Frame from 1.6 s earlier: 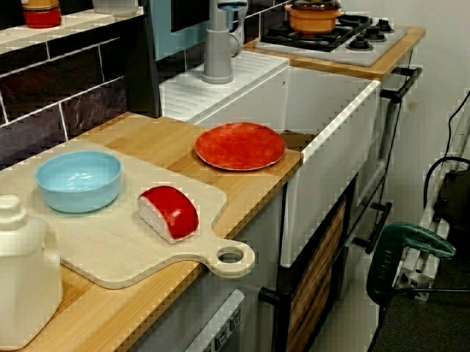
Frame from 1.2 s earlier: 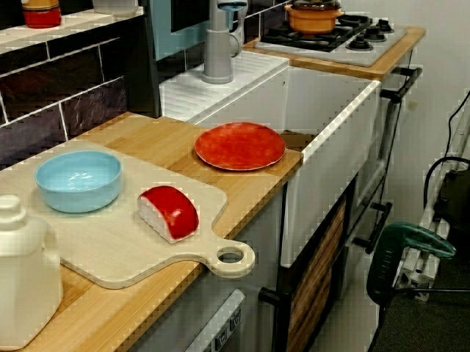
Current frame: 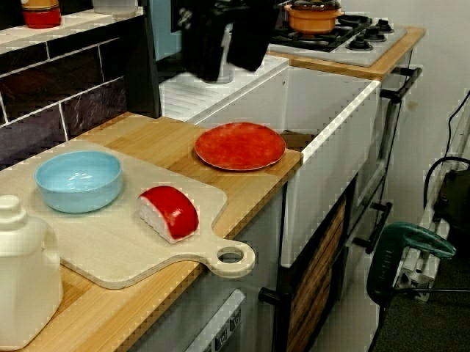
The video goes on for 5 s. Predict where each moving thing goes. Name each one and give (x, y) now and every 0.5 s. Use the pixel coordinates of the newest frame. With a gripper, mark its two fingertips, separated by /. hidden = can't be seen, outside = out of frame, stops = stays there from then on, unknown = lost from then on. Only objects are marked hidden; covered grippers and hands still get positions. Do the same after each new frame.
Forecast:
red and white toy sushi: (168, 213) (168, 213) (168, 213) (168, 213) (168, 213) (168, 213) (168, 214) (167, 214) (166, 215) (176, 191) (193, 151)
black robot gripper: (206, 78)/(243, 67) (163, 139)/(204, 128) (136, 180)/(181, 167) (134, 190)/(181, 176) (132, 201)/(181, 185) (141, 208)/(188, 190) (145, 216)/(191, 196) (142, 223)/(188, 202) (142, 227)/(183, 206) (154, 201)/(189, 182) (172, 160)/(205, 142)

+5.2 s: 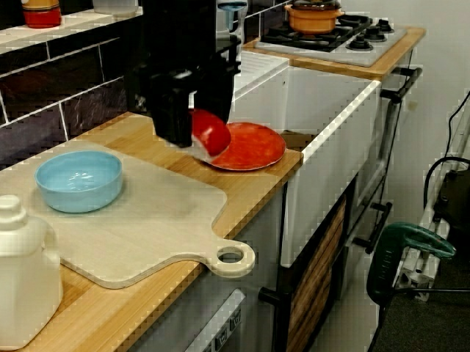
red and white toy sushi: (201, 135) (224, 111) (248, 88) (248, 101) (248, 114) (248, 125) (247, 133) (246, 142) (246, 147) stops
black robot gripper: (178, 144)/(211, 125) (208, 118)/(235, 102) (238, 93)/(258, 79) (240, 106)/(257, 92) (242, 118)/(255, 105) (241, 124)/(251, 110) (237, 126)/(245, 110) (234, 128)/(238, 111) (216, 130)/(215, 111) (176, 132)/(167, 111) (137, 134)/(118, 111)

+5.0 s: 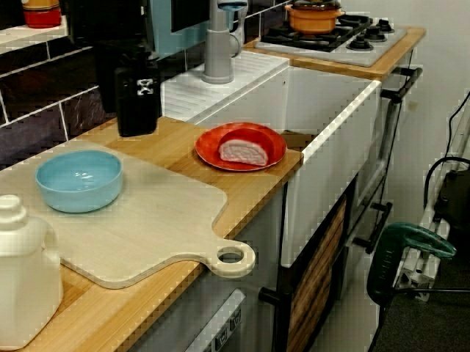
light blue bowl: (79, 181) (79, 181) (79, 181) (79, 181) (89, 179) (103, 178) (116, 186) (130, 194) (144, 202) (156, 181) (166, 140)
black robot gripper: (137, 134)/(118, 111) (118, 156)/(96, 133) (111, 177)/(87, 153) (119, 196)/(96, 173) (120, 199)/(105, 183) (121, 198)/(115, 190) (134, 205)/(128, 195) (150, 216)/(143, 205) (166, 227)/(158, 215) (173, 203)/(166, 193) (174, 158)/(170, 150)

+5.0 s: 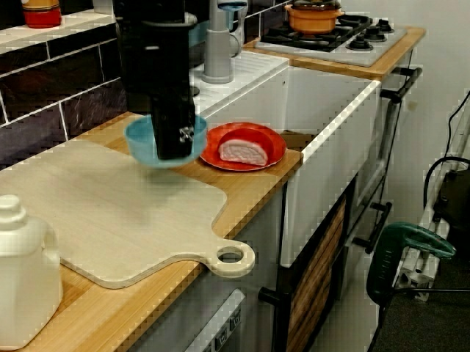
light blue bowl: (166, 140) (165, 117) (157, 114) (149, 117) (149, 127) (149, 131) stops
black robot gripper: (174, 158)/(170, 150) (169, 133)/(167, 125) (159, 127)/(158, 120) (150, 129)/(149, 121) (153, 137)/(150, 123) (163, 134)/(162, 116) (178, 123)/(182, 103) (203, 127)/(210, 105) (222, 130)/(230, 109) (230, 133)/(237, 112) (239, 136)/(244, 116)

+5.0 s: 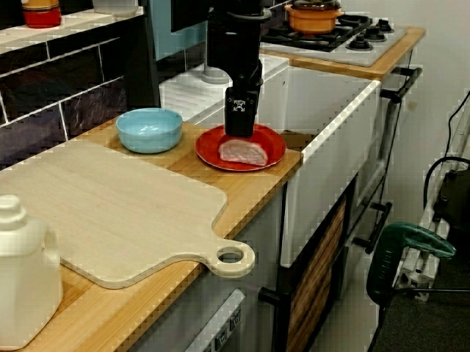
red and white toy sushi: (246, 147) (245, 148) (241, 143) (232, 129) (223, 115) (186, 98) (130, 80) (112, 101) (94, 123) (89, 135) (92, 142)
black robot gripper: (239, 136)/(244, 116) (239, 154)/(243, 134) (235, 160)/(240, 141) (227, 147)/(231, 130) (219, 135)/(223, 119) (180, 119)/(188, 104) (121, 100)/(134, 87) (103, 122)/(117, 108) (84, 144)/(100, 129) (78, 157)/(94, 141) (81, 163)/(97, 147)

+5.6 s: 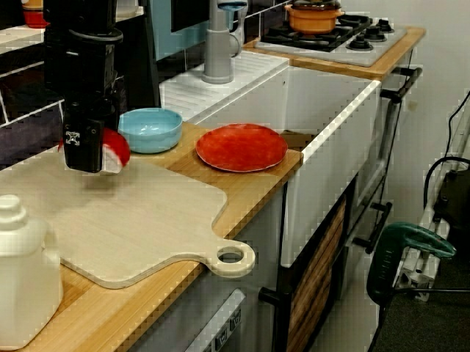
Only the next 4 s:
red and white toy sushi: (95, 150) (94, 157) (93, 163) (106, 174) (114, 181) stops
black robot gripper: (84, 170)/(100, 154) (83, 176)/(99, 160) (83, 182)/(99, 166) (87, 185)/(106, 164) (92, 185)/(111, 161) (96, 182)/(116, 156) (101, 178)/(120, 151) (104, 176)/(123, 148) (101, 185)/(119, 155)

